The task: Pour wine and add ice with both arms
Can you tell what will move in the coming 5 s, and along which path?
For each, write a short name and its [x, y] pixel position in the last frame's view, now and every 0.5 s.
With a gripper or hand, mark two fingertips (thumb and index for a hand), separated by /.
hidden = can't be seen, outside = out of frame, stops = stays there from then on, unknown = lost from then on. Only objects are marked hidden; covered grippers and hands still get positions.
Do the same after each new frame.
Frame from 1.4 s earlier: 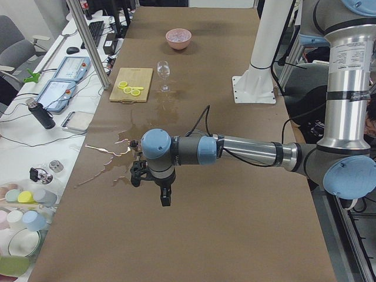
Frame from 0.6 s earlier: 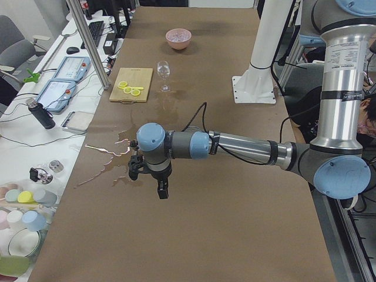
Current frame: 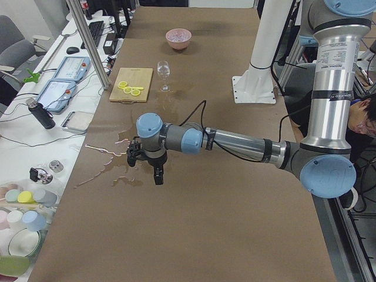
hand on the right: outside outside [335, 154]/[333, 164] [334, 156]/[331, 166] [331, 160]/[327, 170] [329, 164]/[323, 173] [328, 158]/[325, 167] [328, 155]/[325, 164] [328, 157]/[324, 166] [329, 159]/[323, 169] [329, 159]/[323, 169]
robot's left gripper: [161, 183]/[162, 164] [156, 174]/[156, 156] [152, 165]/[152, 148] [150, 158]/[150, 141] [150, 156]/[150, 140] [147, 158]/[148, 142] [147, 155]/[148, 140] [145, 156]/[146, 141] [142, 155]/[144, 141] stops
robot's right gripper: [177, 4]/outside [177, 3]/outside [176, 3]/outside [176, 3]/outside [176, 3]/outside [175, 2]/outside [173, 6]/[175, 2] [171, 18]/[172, 14] [173, 29]/[174, 24] [173, 37]/[174, 31] [172, 43]/[173, 37]

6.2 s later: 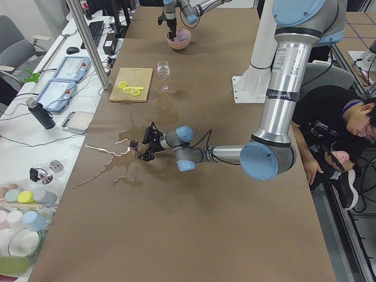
steel jigger: [135, 149] [135, 149] [135, 149] [135, 149] [135, 149] [135, 149] [135, 149] [132, 148] [130, 147] [129, 146] [125, 141]
hand on the left: [323, 172]/[312, 183] [323, 172]/[312, 184] [323, 173]/[311, 184] [322, 174]/[311, 184] [322, 173]/[311, 182] [322, 169]/[311, 178] [322, 165]/[312, 174] [323, 166]/[312, 174] [322, 168]/[312, 177] [322, 171]/[311, 180] [322, 171]/[311, 180]
robot's left gripper: [140, 157]/[143, 144] [138, 158]/[141, 145] [134, 158]/[137, 145] [132, 156]/[135, 146] [132, 154]/[134, 146] [132, 155]/[133, 147] [131, 154]/[133, 148] [131, 153]/[132, 149] [131, 152]/[132, 149] [130, 151]/[131, 147] [126, 145]/[127, 141]

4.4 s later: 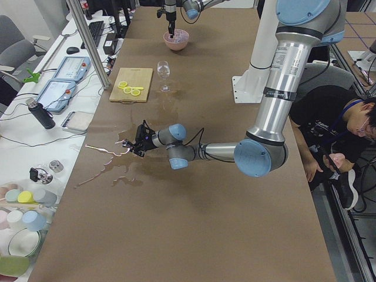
steel jigger: [129, 147] [126, 142] [125, 139] [124, 136] [124, 130] [128, 120] [133, 109] [139, 97] [146, 84] [153, 71] [160, 65]
robot's left gripper: [130, 151]/[131, 147] [126, 146]/[127, 142] [123, 143]/[124, 139] [122, 141]/[123, 138] [122, 135]/[123, 132] [124, 126]/[125, 123] [128, 117]/[128, 114] [137, 104]/[137, 101] [143, 91]/[144, 89] [151, 79]/[152, 76] [158, 66]/[159, 64]
robot's right gripper: [172, 39]/[173, 37] [172, 39]/[173, 37] [172, 39]/[173, 37] [172, 40]/[173, 37] [172, 40]/[173, 37] [173, 41]/[174, 38] [177, 46]/[178, 42] [176, 43]/[177, 40] [175, 40]/[176, 37] [176, 41]/[177, 38] [178, 44]/[179, 40]

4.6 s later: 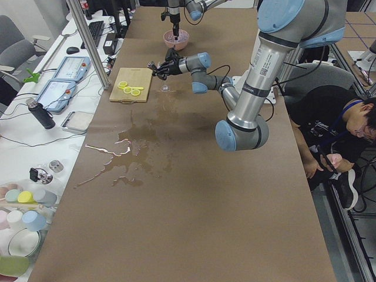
steel jigger: [154, 69] [161, 64] [167, 62] [171, 63] [171, 61] [170, 58] [166, 57] stops
robot's left gripper: [152, 76]/[153, 74] [159, 66]/[159, 64] [165, 68]/[166, 65] [169, 68]/[170, 66] [169, 65]/[170, 63] [167, 63]/[168, 61] [163, 63]/[164, 61] stops
robot's right gripper: [177, 41]/[178, 38] [178, 44]/[179, 41] [178, 47]/[179, 43] [178, 46]/[178, 45] [177, 44]/[177, 43] [175, 40]/[175, 39] [173, 37]/[173, 36] [172, 35]/[173, 34] [171, 32]/[171, 31] [169, 30]/[170, 29] [168, 30]/[168, 29]

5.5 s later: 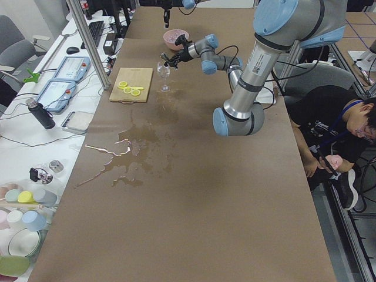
hand on the right: [324, 156]/[321, 163] [324, 156]/[321, 163] [324, 156]/[321, 163] [324, 156]/[321, 163] [324, 156]/[321, 163] [324, 157]/[321, 163] [324, 157]/[321, 163] [324, 159]/[321, 165] [323, 162]/[320, 170] [322, 165]/[320, 174] [321, 166]/[319, 176]

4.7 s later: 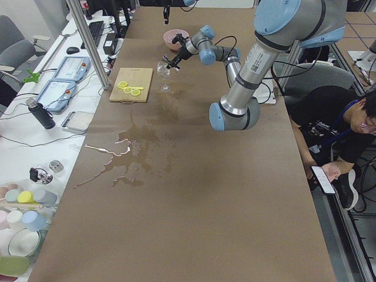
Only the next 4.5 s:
hand on the right: [322, 167]/[320, 176] [321, 166]/[318, 176] [323, 164]/[318, 170] [327, 161]/[319, 162] [331, 159]/[320, 155] [331, 159]/[320, 155] [330, 160]/[319, 156] [328, 161]/[318, 157] stops
robot's right gripper: [166, 26]/[167, 25] [166, 27]/[166, 26] [166, 28]/[166, 26] [166, 29]/[166, 28] [166, 31]/[166, 30] [166, 34]/[166, 32] [166, 36]/[166, 35] stops

